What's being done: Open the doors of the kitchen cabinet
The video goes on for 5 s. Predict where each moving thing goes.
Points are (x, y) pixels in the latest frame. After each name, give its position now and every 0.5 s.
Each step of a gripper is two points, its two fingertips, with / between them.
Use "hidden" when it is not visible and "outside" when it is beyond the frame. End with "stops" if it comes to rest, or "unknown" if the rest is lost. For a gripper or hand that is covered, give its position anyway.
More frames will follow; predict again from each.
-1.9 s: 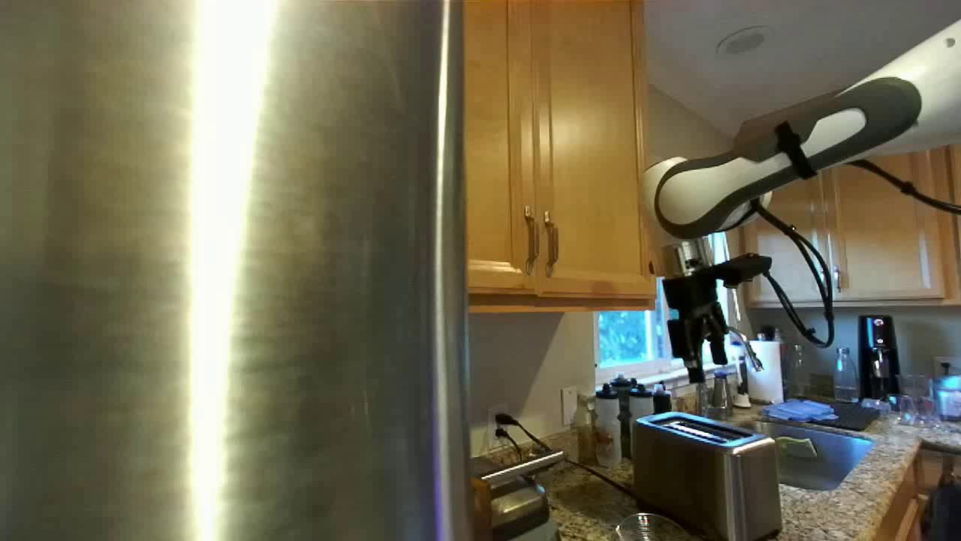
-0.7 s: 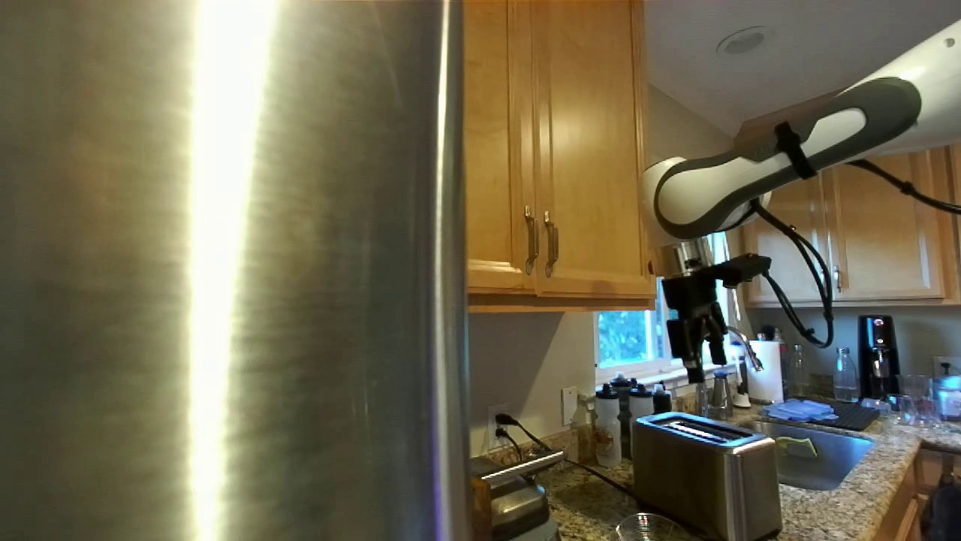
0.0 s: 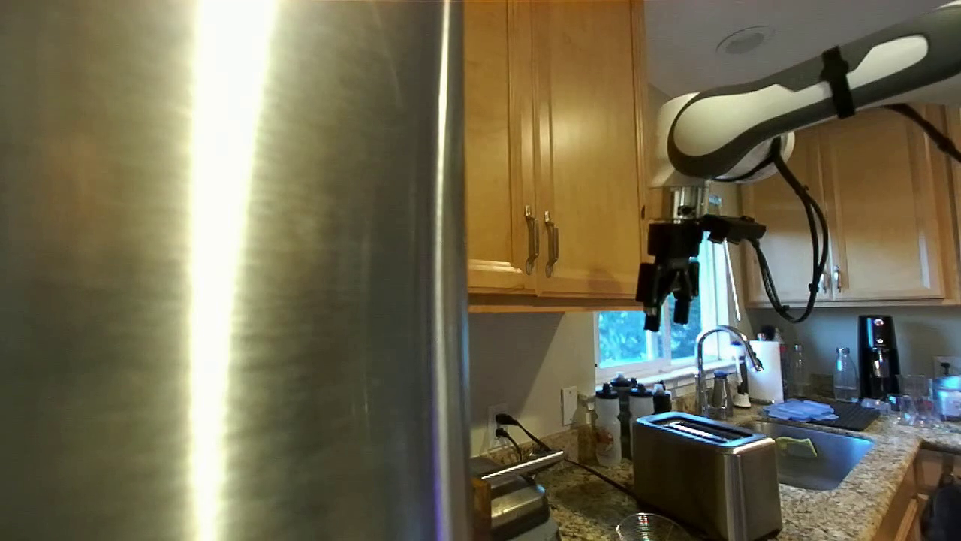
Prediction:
gripper: (680, 324)/(654, 331) (632, 274)/(596, 271) (618, 266)/(581, 262) (610, 263)/(571, 257) (596, 247)/(559, 241) (584, 251)/(549, 247) (572, 253)/(553, 252) (559, 251)/(543, 251) (555, 251)/(546, 251) (556, 251)/(550, 251) (589, 248)/(582, 247)

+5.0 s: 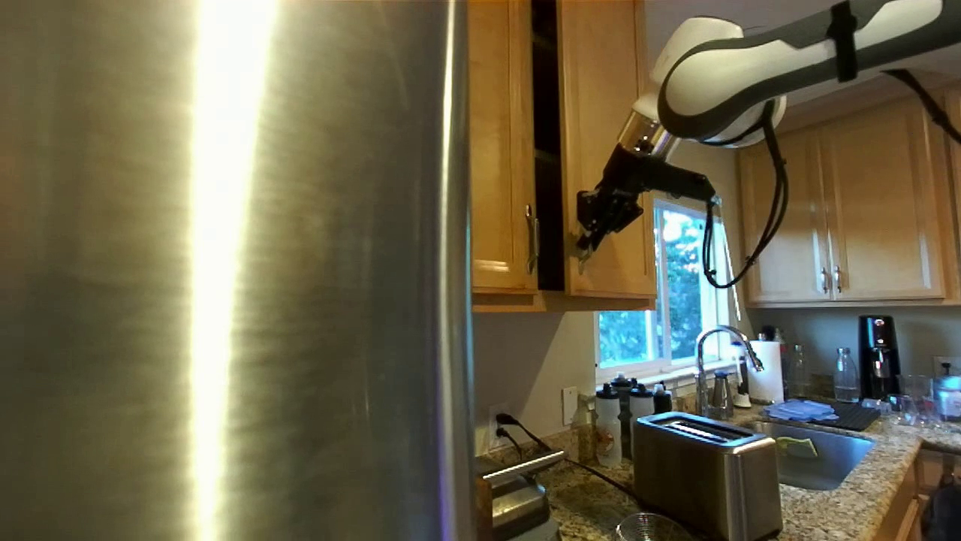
wooden cabinet door with metal handle: (607, 140) (638, 136) (669, 133) (671, 132) (665, 132) (649, 133) (635, 134) (628, 135) (620, 136) (639, 136) (676, 134)
gripper: (589, 248)/(582, 247) (667, 243)/(660, 242) (719, 240)/(713, 240) (755, 252)/(730, 261) (740, 254)/(708, 269) (673, 243)/(642, 251) (609, 237)/(576, 240) (575, 237)/(539, 243) (576, 243)/(538, 255) (604, 240)/(563, 254) (671, 235)/(625, 253)

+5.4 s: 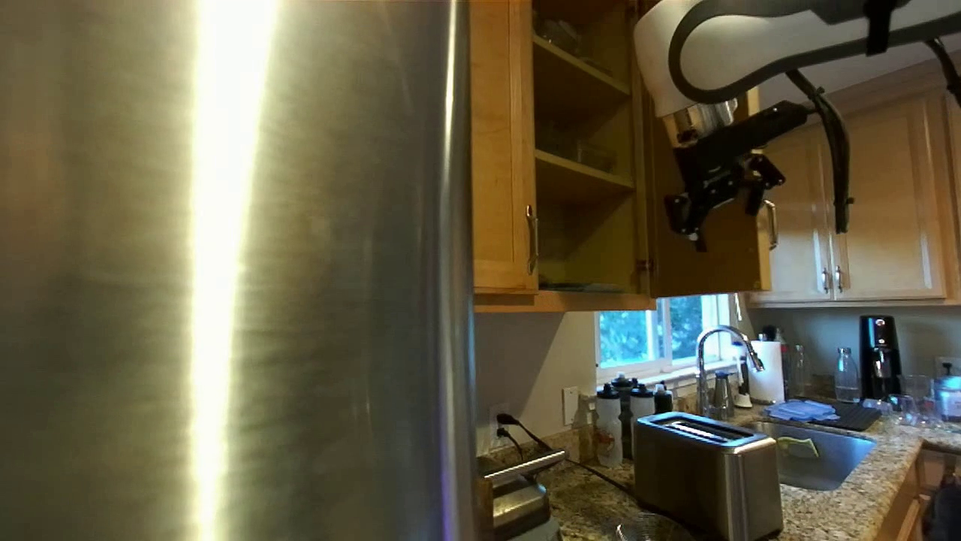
wooden cabinet door with metal handle: (706, 132) (749, 134) (764, 136) stops
wooden cabinet door with metal handle: (470, 132) (470, 132) (470, 132) (470, 132) (470, 132) (470, 132) (470, 132) (470, 132) (473, 131) (485, 127) (502, 119)
gripper: (758, 225)/(704, 250) (768, 231)/(720, 257) (692, 255)/(651, 271) (624, 255)/(586, 259) (582, 259)/(547, 257) (559, 257)/(525, 252) (544, 243)/(522, 240) (537, 242)/(528, 241) (536, 241)/(530, 240) (563, 234)/(558, 233) (641, 230)/(641, 229)

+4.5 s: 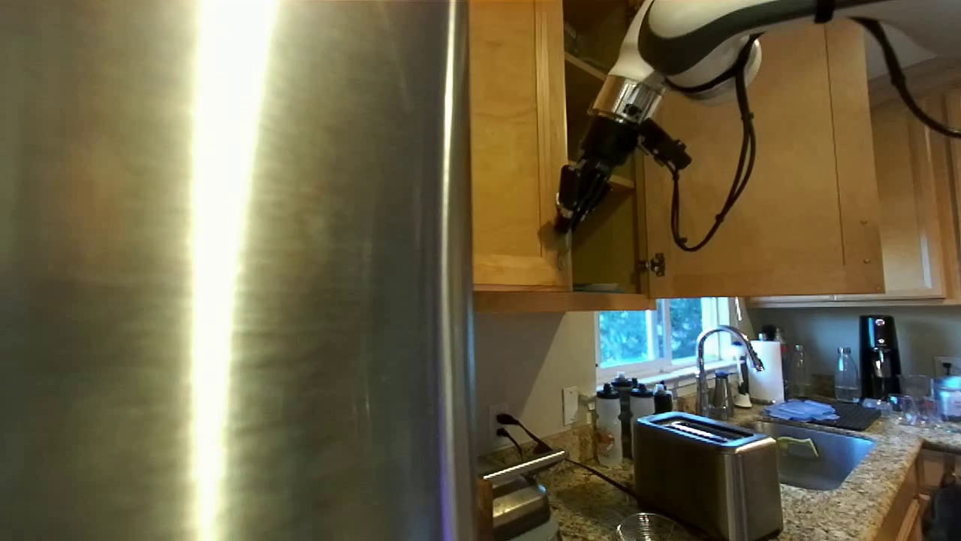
gripper: (567, 233)/(562, 233) (653, 233)/(652, 232) (735, 265)/(731, 267) (650, 268)/(641, 269) (607, 254)/(605, 251) (577, 250)/(583, 248) (553, 247)/(565, 248) (542, 243)/(560, 247) (538, 244)/(560, 251) (543, 243)/(569, 250) (563, 237)/(597, 242)

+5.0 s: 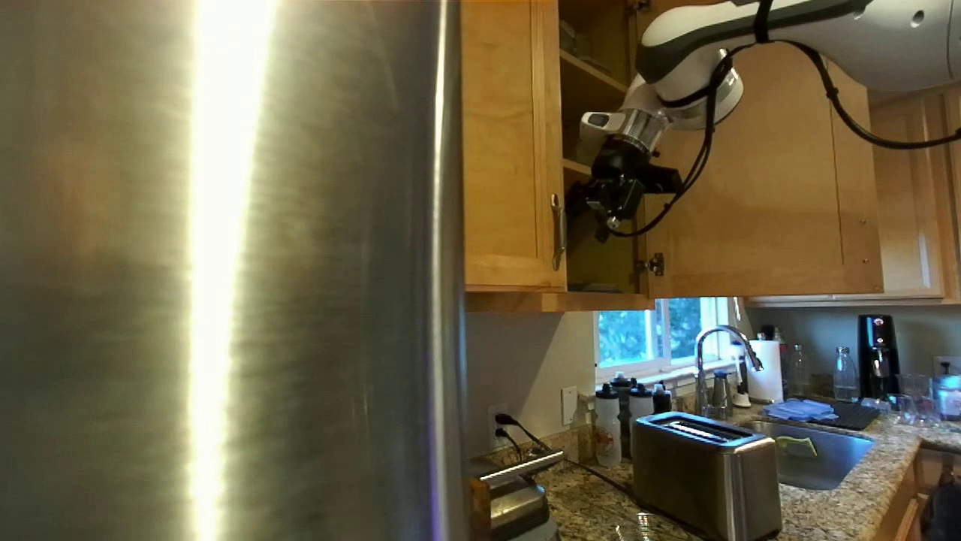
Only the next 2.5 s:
wooden cabinet door with metal handle: (483, 126) (502, 118) (526, 104) (501, 89) (478, 77) (461, 72)
gripper: (563, 237)/(597, 242) (596, 228)/(648, 225) (624, 214)/(708, 204) (594, 254)/(658, 247) (592, 278)/(629, 274) (603, 296)/(618, 297)

